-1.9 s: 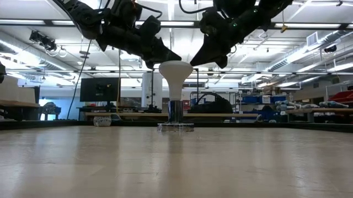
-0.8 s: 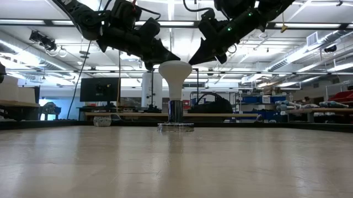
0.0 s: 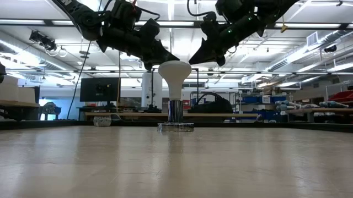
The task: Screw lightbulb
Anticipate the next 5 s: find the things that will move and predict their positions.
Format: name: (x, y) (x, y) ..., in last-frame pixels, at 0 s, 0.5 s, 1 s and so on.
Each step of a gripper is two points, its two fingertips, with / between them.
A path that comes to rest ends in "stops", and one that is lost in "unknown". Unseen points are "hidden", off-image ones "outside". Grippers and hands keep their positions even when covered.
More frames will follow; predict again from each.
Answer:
robot's right gripper: (190, 62)/(190, 63) (189, 61)/(189, 61) (188, 60)/(188, 60) (187, 59)/(188, 59) (187, 58)/(187, 58) (182, 66)/(183, 66) (183, 64)/(183, 64) (188, 69)/(188, 69) (186, 60)/(186, 60) (185, 65)/(186, 65) (181, 62)/(182, 63)

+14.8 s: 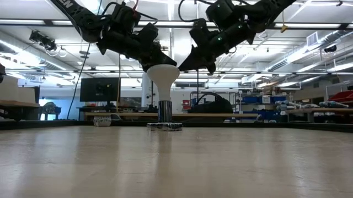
robot's left gripper: (176, 64)/(176, 64) (176, 64)/(176, 64) (177, 62)/(177, 62) (178, 58)/(178, 58) (170, 52)/(170, 52) (165, 65)/(165, 65) (162, 69)/(162, 69) (164, 69)/(164, 69) stops
robot's right gripper: (179, 70)/(180, 70) (174, 63)/(174, 63) (176, 59)/(176, 59) (176, 59)/(176, 59) (178, 60)/(178, 61) (179, 62)/(179, 62) (176, 71)/(176, 72) (173, 67)/(173, 68) (176, 70)/(177, 70) (172, 63)/(172, 63) (177, 68)/(177, 68)

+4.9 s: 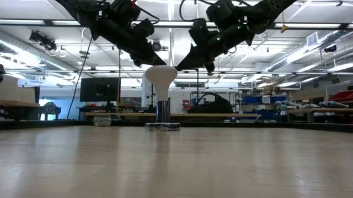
robot's right gripper: (178, 67)/(178, 67) (174, 65)/(174, 66) (178, 67)/(178, 68) (173, 69)/(173, 69) (178, 67)/(179, 68) (179, 69)/(179, 69) (172, 58)/(172, 58) (177, 70)/(177, 71) (172, 64)/(172, 64) (179, 71)/(179, 71) (173, 60)/(173, 60)

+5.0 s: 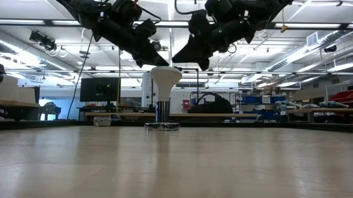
white light bulb: (165, 84) (165, 84) (162, 85) (161, 85) (156, 85) (156, 85) (156, 85) (156, 85) (171, 85) (183, 84) (183, 84)
chrome lamp socket with round base: (162, 116) (162, 116) (159, 116) (158, 116) (154, 116) (154, 116) (154, 116) (154, 116) (169, 116) (181, 116) (181, 116)
robot's left gripper: (167, 69)/(167, 69) (167, 69)/(167, 69) (167, 70)/(167, 70) (165, 66)/(165, 66) (161, 62)/(161, 62) (143, 74)/(143, 74) (138, 93)/(138, 93) (141, 112)/(141, 112) (155, 123)/(155, 123) (165, 121)/(165, 121) (162, 117)/(162, 117)
robot's right gripper: (173, 60)/(173, 60) (180, 75)/(180, 75) (175, 69)/(175, 70) (173, 63)/(173, 63) (175, 64)/(175, 64) (179, 65)/(179, 65) (195, 60)/(195, 60) (204, 75)/(204, 75) (206, 74)/(206, 74) (206, 75)/(206, 75) (209, 99)/(209, 99)

